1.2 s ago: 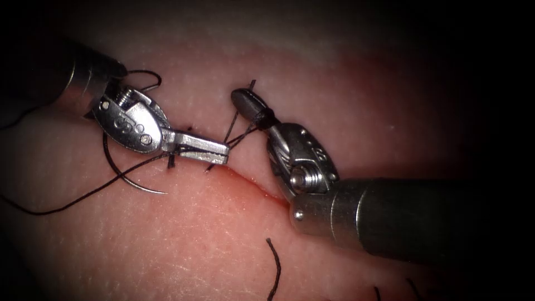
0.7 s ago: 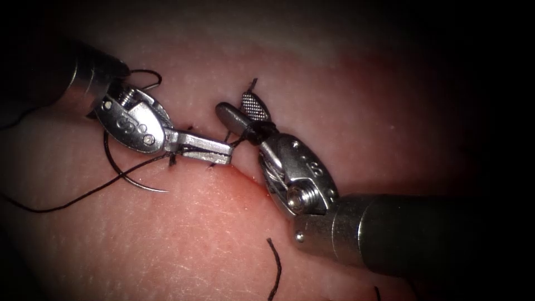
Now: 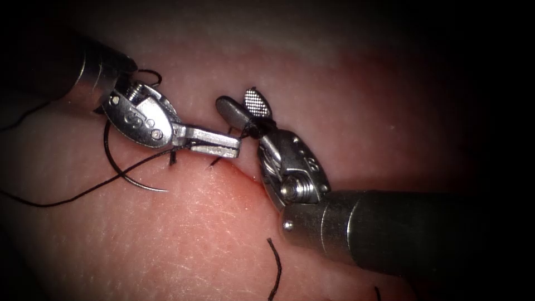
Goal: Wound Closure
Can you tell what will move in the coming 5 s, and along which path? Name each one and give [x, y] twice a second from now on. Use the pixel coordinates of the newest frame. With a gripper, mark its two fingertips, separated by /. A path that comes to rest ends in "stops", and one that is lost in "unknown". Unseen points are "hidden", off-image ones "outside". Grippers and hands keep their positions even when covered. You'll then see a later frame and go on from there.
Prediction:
black suture thread: [138, 164] [138, 164] [140, 166] [142, 167] [143, 168] [142, 151] [146, 125] [150, 114] [159, 114] [164, 114] [169, 114]
left gripper: [240, 143]/[237, 154] [239, 142]/[237, 153] [242, 141]/[240, 152] [246, 140]/[243, 151] [236, 146]/[234, 157] [239, 118]/[237, 129] [249, 74]/[248, 84] [273, 14]/[271, 24] [284, 0]/[283, 4] outside outside
right gripper: [218, 99]/[249, 89] [215, 101]/[243, 94] [219, 101]/[247, 94] [222, 101]/[250, 95] [248, 102]/[257, 99] [246, 110]/[250, 107] [234, 136]/[239, 133] [228, 153]/[233, 150] [214, 170]/[219, 168] [190, 182]/[196, 180] [165, 193]/[171, 191]

